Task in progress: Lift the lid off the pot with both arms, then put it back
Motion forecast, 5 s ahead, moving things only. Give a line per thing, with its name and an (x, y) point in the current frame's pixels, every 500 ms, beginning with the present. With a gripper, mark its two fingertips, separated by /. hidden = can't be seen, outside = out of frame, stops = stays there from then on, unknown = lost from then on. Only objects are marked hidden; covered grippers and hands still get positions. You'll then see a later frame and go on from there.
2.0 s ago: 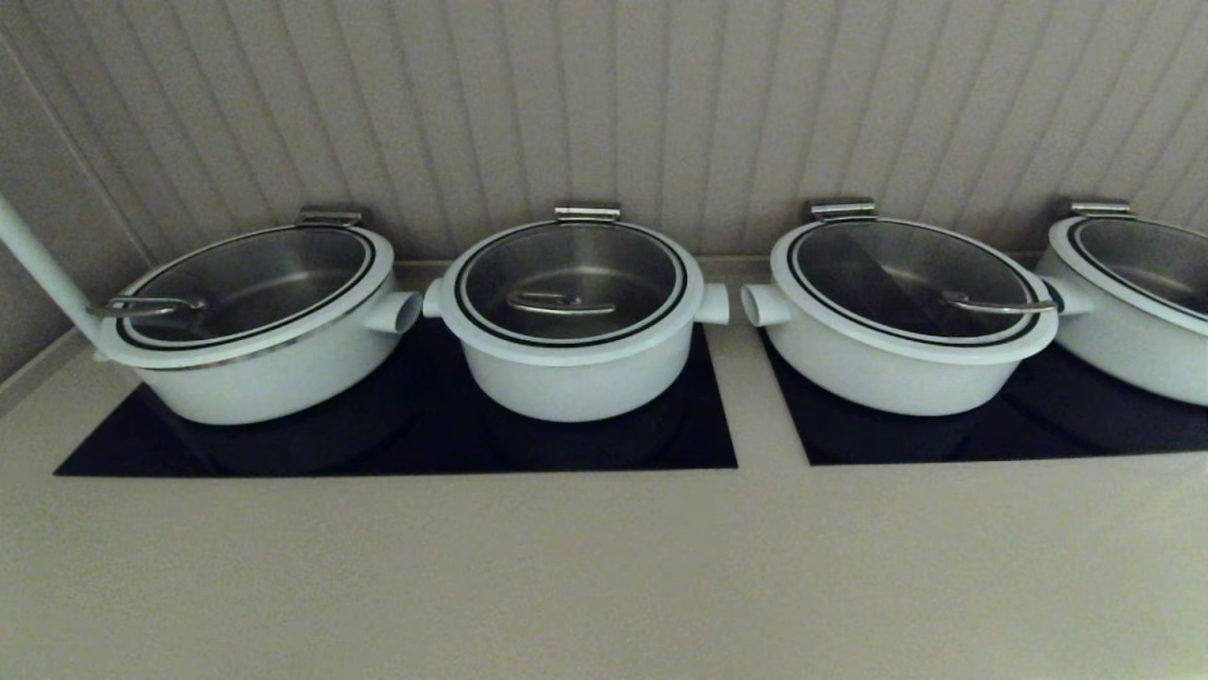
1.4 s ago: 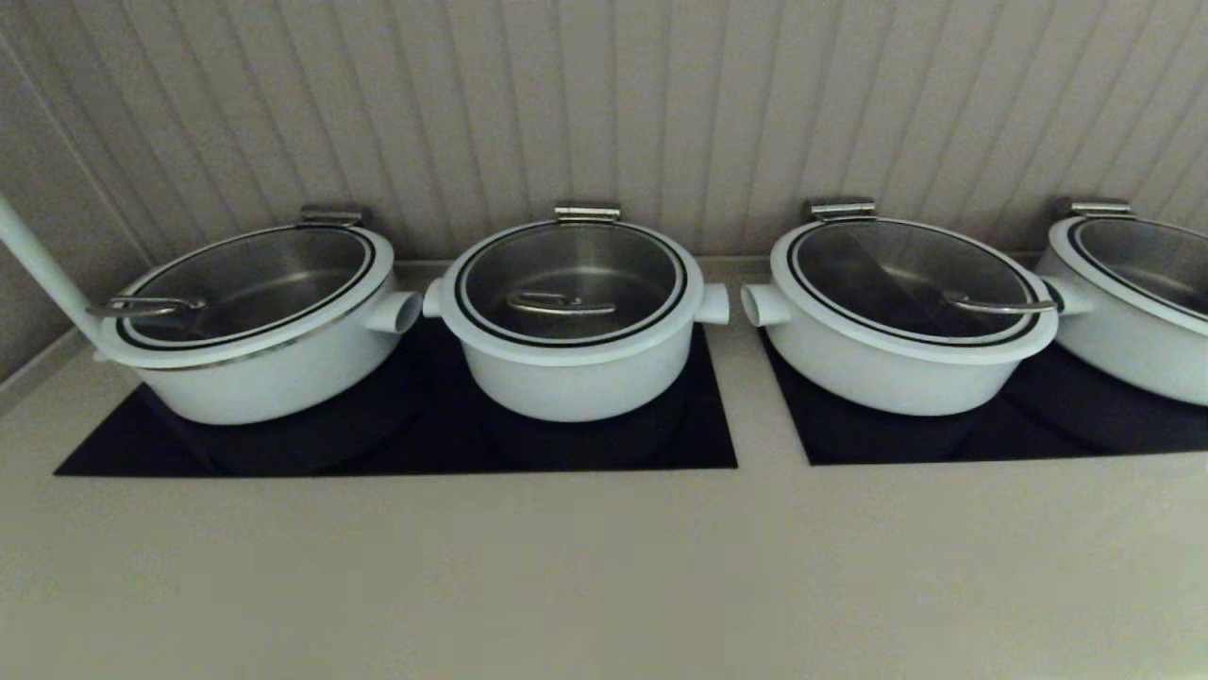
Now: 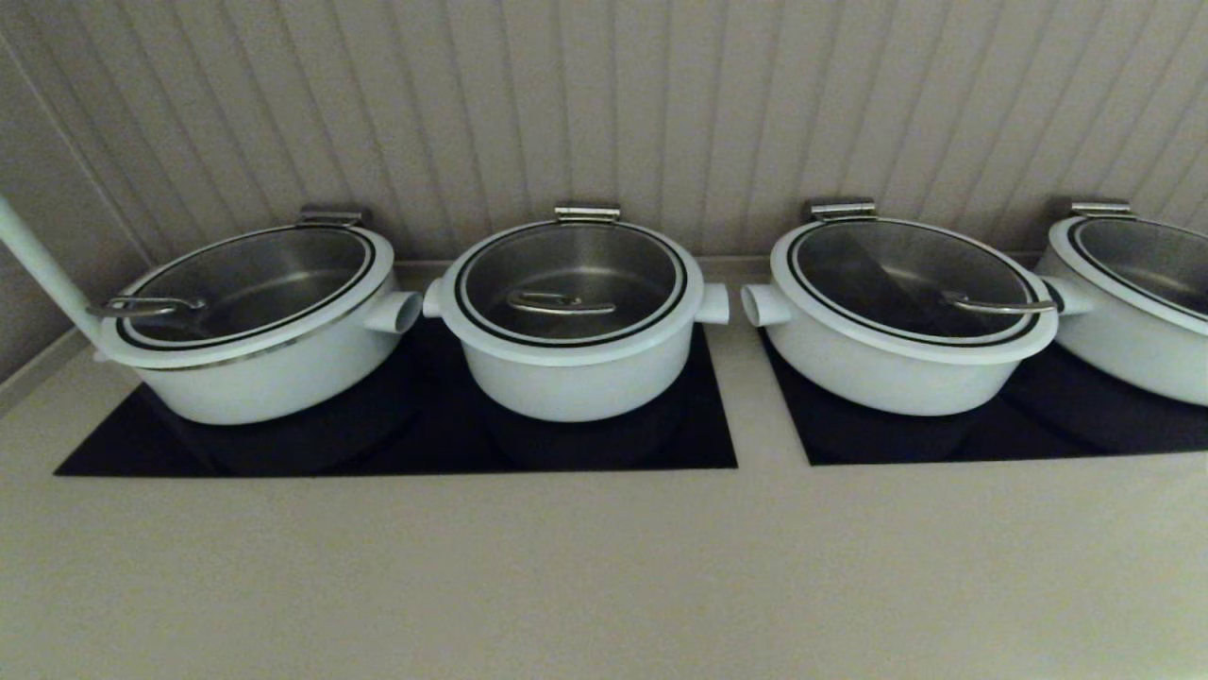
robot's left gripper: outside outside outside (69, 397)/(73, 401) (185, 420)/(189, 423) (280, 444)/(283, 448) (345, 462)/(347, 466) (368, 439)/(371, 442) (406, 421)/(409, 424) (450, 407)/(452, 409) (493, 373)/(495, 375)

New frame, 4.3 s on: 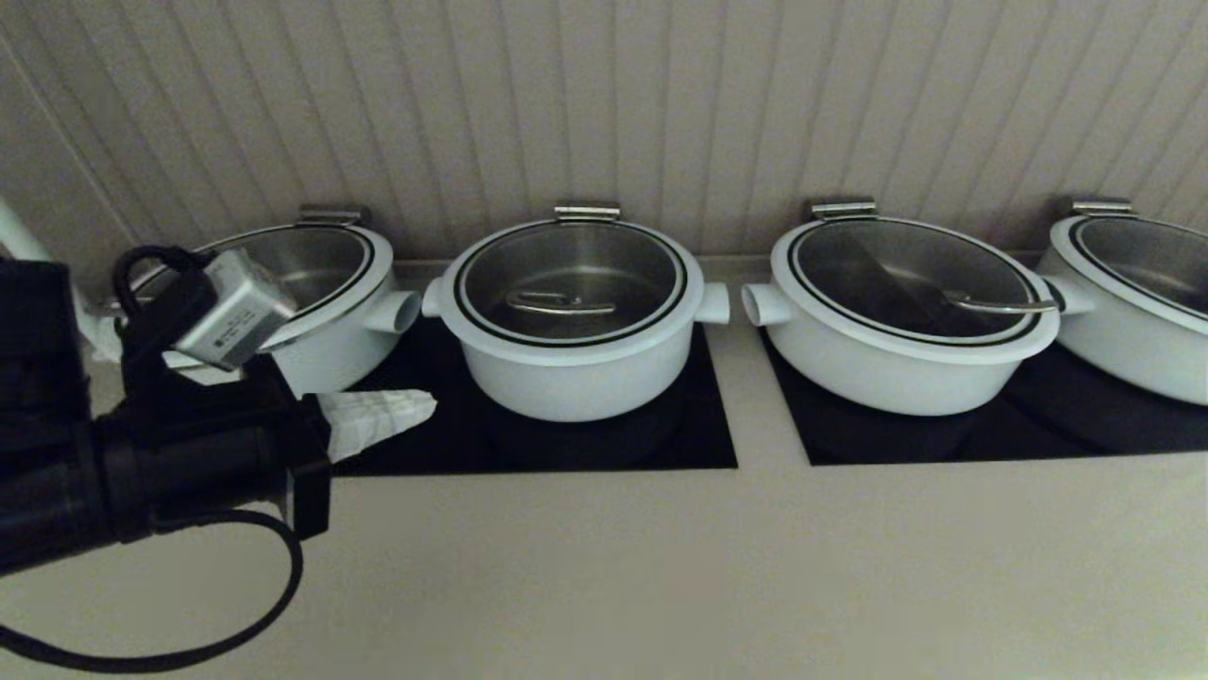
robot's left gripper: (434, 400)/(436, 402) (476, 392)/(478, 394) (522, 365)/(524, 367) (529, 374)/(532, 376) (542, 353)/(544, 354) (551, 345)/(553, 346) (552, 327)/(554, 329) (552, 312)/(554, 314) (551, 311)/(554, 312) (557, 277)/(559, 278) (558, 261)/(561, 262)

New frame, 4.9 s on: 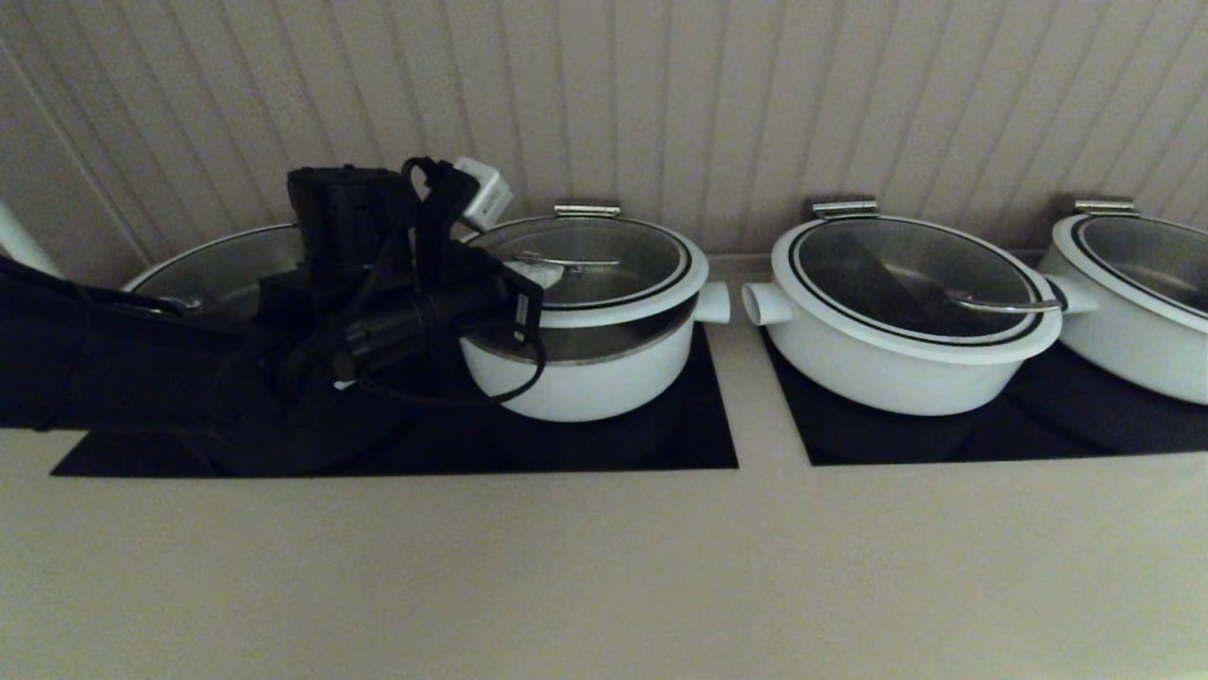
robot's left gripper: (558, 266)/(561, 267) (558, 263)/(560, 264) (561, 231)/(564, 232) (563, 236)/(565, 237) (563, 240)/(566, 241) (562, 239)/(564, 240) (561, 246)/(564, 247) stops
robot's right gripper: outside outside outside outside outside (918, 401)/(921, 399) (727, 334)/(729, 331) (680, 341)/(682, 338) (665, 312)/(667, 310) (649, 317)/(651, 315) (633, 291)/(635, 290)

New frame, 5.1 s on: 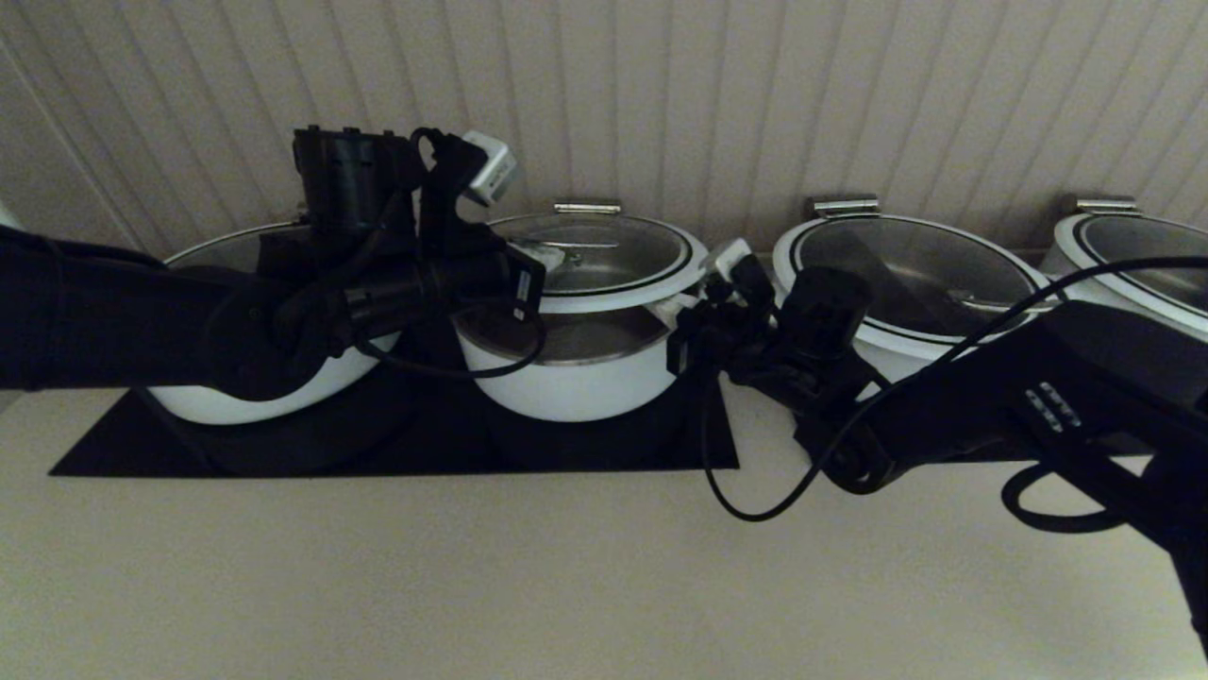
robot's left gripper: (559, 254)/(561, 255) (534, 257)/(536, 258) (499, 298)/(501, 299) (475, 330)/(477, 331) (483, 322)/(485, 323) (501, 334)/(504, 335) (513, 316)/(515, 317) (514, 297)/(516, 298) stops
robot's right gripper: (632, 292)/(635, 290) (631, 291)/(633, 289) (633, 288)/(635, 286) (633, 287)/(635, 285) (634, 285)/(636, 283) (634, 284)/(636, 282) (635, 283)/(637, 281) (635, 282)/(637, 280) (635, 281)/(638, 279) (643, 294)/(646, 292) (665, 324)/(667, 322)

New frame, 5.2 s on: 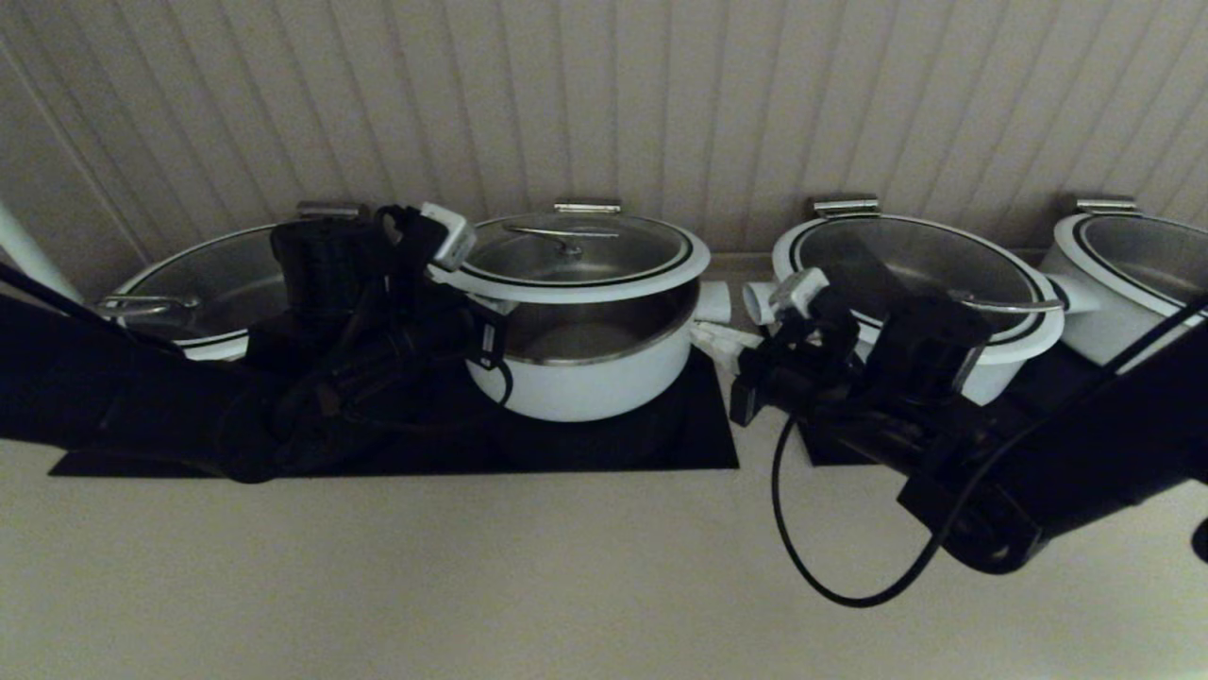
robot's left gripper: (514, 295)/(517, 295) (513, 294)/(516, 295) (511, 291)/(514, 292) (511, 280)/(513, 281) (511, 280)/(514, 281) (514, 285)/(517, 286) (516, 289)/(518, 290) (516, 289)/(518, 290) (515, 287)/(517, 288) (514, 278)/(516, 279) (512, 268)/(515, 269)
robot's right gripper: (684, 331)/(686, 329) (790, 337)/(793, 335) (984, 360)/(988, 359) (1104, 449)/(1109, 448) (1160, 596)/(1165, 595) outside outside outside outside outside outside

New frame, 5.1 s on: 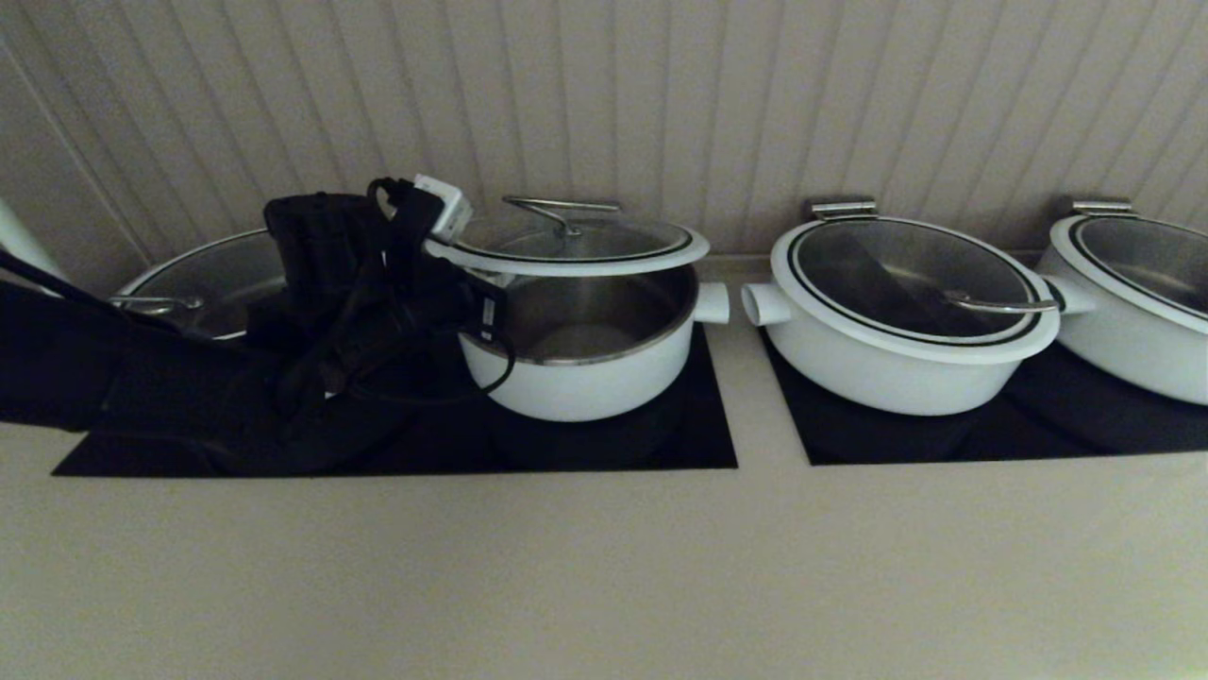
glass pot lid with white rim and metal handle: (568, 242) (566, 229) (566, 222) (567, 213) (568, 204) (568, 197) (569, 188) (570, 175) (570, 162) (572, 148) (572, 138)
robot's left gripper: (511, 266)/(513, 267) (497, 250)/(499, 251) (490, 240)/(492, 241) (488, 225)/(491, 226) (486, 210)/(489, 211) (485, 197)/(488, 198) (485, 168)/(488, 169) (486, 149)/(489, 149) (485, 130)/(488, 131) (487, 105)/(491, 106) (499, 97)/(502, 98)

